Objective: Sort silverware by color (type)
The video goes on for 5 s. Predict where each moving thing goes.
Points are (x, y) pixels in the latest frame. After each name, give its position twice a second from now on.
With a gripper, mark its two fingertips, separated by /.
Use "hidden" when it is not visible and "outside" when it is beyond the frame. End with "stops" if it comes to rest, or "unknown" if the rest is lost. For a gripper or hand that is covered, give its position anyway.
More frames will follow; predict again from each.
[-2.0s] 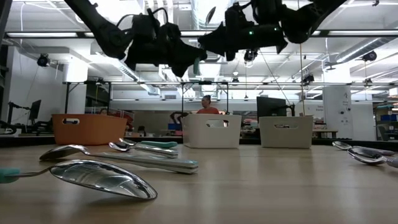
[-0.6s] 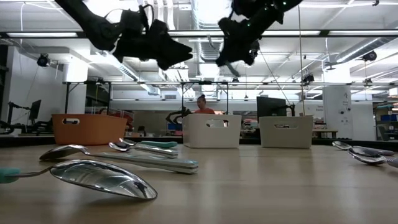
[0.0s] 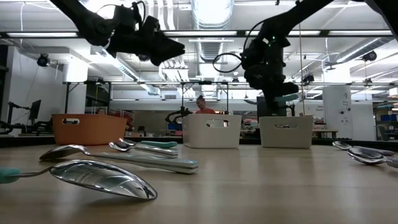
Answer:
teal-handled spoon: (272, 100) (280, 104) (288, 111) (288, 118) hidden hidden hidden hidden hidden hidden hidden
robot's left gripper: (183, 52)/(183, 48) (180, 54)/(180, 50) (180, 54)/(179, 50) (179, 54)/(179, 50) (179, 54)/(179, 50) (179, 55)/(179, 51) (175, 67)/(175, 62) (177, 69)/(176, 61) (181, 64)/(179, 55) (186, 55)/(183, 47) (188, 50)/(185, 42)
robot's right gripper: (271, 108)/(273, 109) (280, 111)/(282, 112) (289, 118)/(291, 118) (288, 127)/(290, 127) (280, 130)/(283, 130) (279, 129)/(284, 129) (270, 111)/(276, 111) (252, 87)/(257, 89) (275, 85)/(280, 89) (345, 129)/(354, 128) (362, 147)/(371, 143)

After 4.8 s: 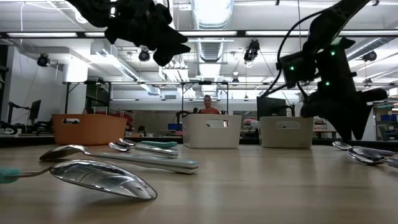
purple-handled spoon: (364, 149) (375, 149) (365, 145) (339, 125) (287, 88) (238, 76) (223, 87) hidden hidden hidden hidden
robot's left gripper: (188, 49)/(185, 42) (188, 51)/(185, 43) (188, 51)/(185, 44) (188, 50)/(185, 44) (188, 49)/(186, 42) (178, 55)/(175, 49) (169, 52)/(167, 48) (168, 55)/(166, 51) (164, 67)/(162, 62) (143, 99)/(142, 92) (146, 100)/(144, 97)
robot's right gripper: (352, 142)/(361, 139) (380, 159)/(388, 155) (366, 155)/(366, 155) (341, 128)/(341, 128) (272, 85)/(272, 85) (226, 69)/(226, 69) (209, 97)/(209, 97) (207, 99)/(207, 99) (199, 96)/(199, 97) (197, 81)/(197, 81) (215, 68)/(215, 68)

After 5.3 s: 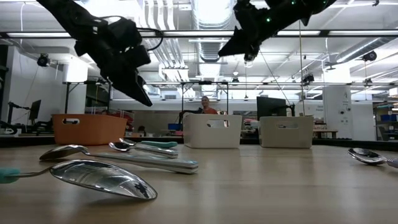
teal-handled spoon: (149, 144) (149, 144) (148, 144) (146, 144) (148, 142) (157, 125) (163, 147) stops
robot's left gripper: (149, 105)/(146, 103) (147, 133)/(145, 135) (149, 145)/(147, 147) (150, 146)/(149, 146) (151, 146)/(150, 146) (162, 125)/(160, 125) (163, 118)/(159, 117) (157, 60)/(153, 59) (143, 28)/(140, 26) (142, 33)/(140, 30) (145, 38)/(143, 35)
robot's right gripper: (218, 57)/(218, 57) (219, 62)/(219, 62) (220, 65)/(220, 65) (220, 65)/(220, 65) (219, 63)/(219, 63) (209, 63)/(209, 63) (202, 44)/(202, 44) (182, 56)/(182, 56) (161, 94)/(162, 94) (162, 134)/(162, 134) (155, 134)/(163, 132)

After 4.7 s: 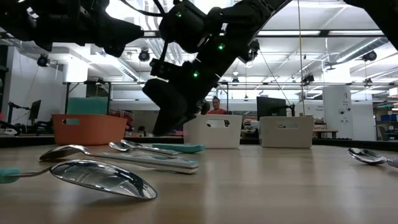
teal-handled spoon: (163, 147) (163, 147) (163, 147) (163, 141) (174, 114) (212, 88) (269, 93) (280, 116) (281, 129) (280, 129) hidden
robot's right gripper: (157, 134)/(160, 133) (154, 136)/(162, 134) (152, 154)/(158, 152) (156, 151)/(157, 150) (154, 118)/(155, 118) (207, 81)/(208, 82) (261, 98)/(262, 97) (274, 121)/(276, 121) (278, 132)/(279, 132) (276, 136)/(279, 136) (266, 119)/(271, 119)

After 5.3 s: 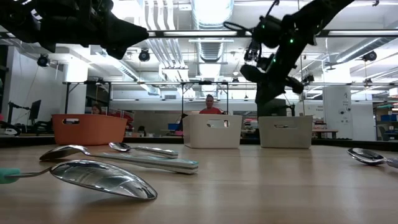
purple-handled spoon: (392, 161) (392, 161) (392, 161) (392, 161) (392, 161) (392, 161) (393, 162) (364, 148) (314, 125) (279, 111) (248, 98)
robot's right gripper: (257, 104)/(260, 105) (245, 89)/(247, 89) (227, 70)/(228, 72) (278, 89)/(280, 91) (353, 113)/(357, 114) (395, 141)/outside outside (382, 178)/(385, 178) (313, 133)/(315, 134) (218, 78)/(220, 79) (211, 69)/(212, 70)

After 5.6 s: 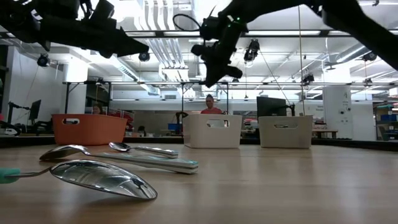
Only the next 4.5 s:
robot's left gripper: (147, 50)/(148, 50) (147, 51)/(148, 50) (146, 55)/(147, 54) (146, 58)/(147, 56) (146, 63)/(147, 60) (153, 55)/(154, 50) (160, 46)/(160, 39) (168, 42)/(168, 34) (164, 87)/(166, 81) (140, 107)/(143, 103)
robot's right gripper: (209, 87)/(209, 87) (204, 93)/(204, 93) (201, 86)/(201, 86) (185, 92)/(185, 92) (202, 72)/(202, 72) (227, 74)/(227, 74) (229, 46)/(229, 46) (220, 47)/(220, 47) (218, 86)/(218, 86) (228, 108)/(228, 108)

